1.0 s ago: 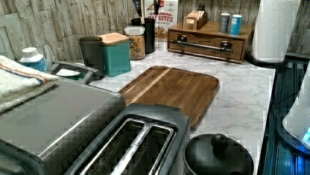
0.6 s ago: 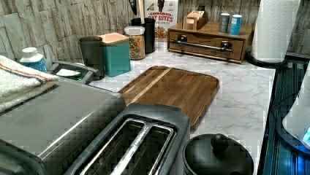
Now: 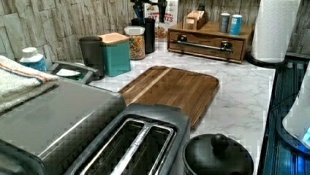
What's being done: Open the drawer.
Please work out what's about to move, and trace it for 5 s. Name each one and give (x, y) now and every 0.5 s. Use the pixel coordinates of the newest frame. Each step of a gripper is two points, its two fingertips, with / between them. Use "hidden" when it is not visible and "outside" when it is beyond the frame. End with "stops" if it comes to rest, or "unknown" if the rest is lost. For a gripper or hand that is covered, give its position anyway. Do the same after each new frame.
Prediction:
black robot gripper: (140, 23)/(162, 22) (161, 28)/(176, 27) (178, 29)/(191, 25) (185, 30)/(195, 24) (189, 39)/(198, 31) (188, 39)/(197, 31) (187, 42)/(196, 34) (188, 47)/(197, 38) (192, 55)/(200, 45) (189, 57)/(197, 47) (187, 59)/(196, 49)

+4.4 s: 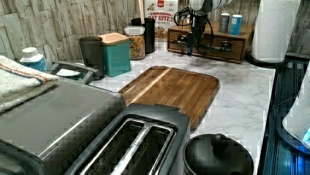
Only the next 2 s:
wooden drawer with metal handle: (207, 43) (206, 44) (205, 45) (201, 49) (195, 54)
black robot gripper: (189, 57)/(198, 47) (187, 59)/(196, 49) (185, 61)/(194, 50) (179, 66)/(189, 55) (170, 73)/(182, 61)

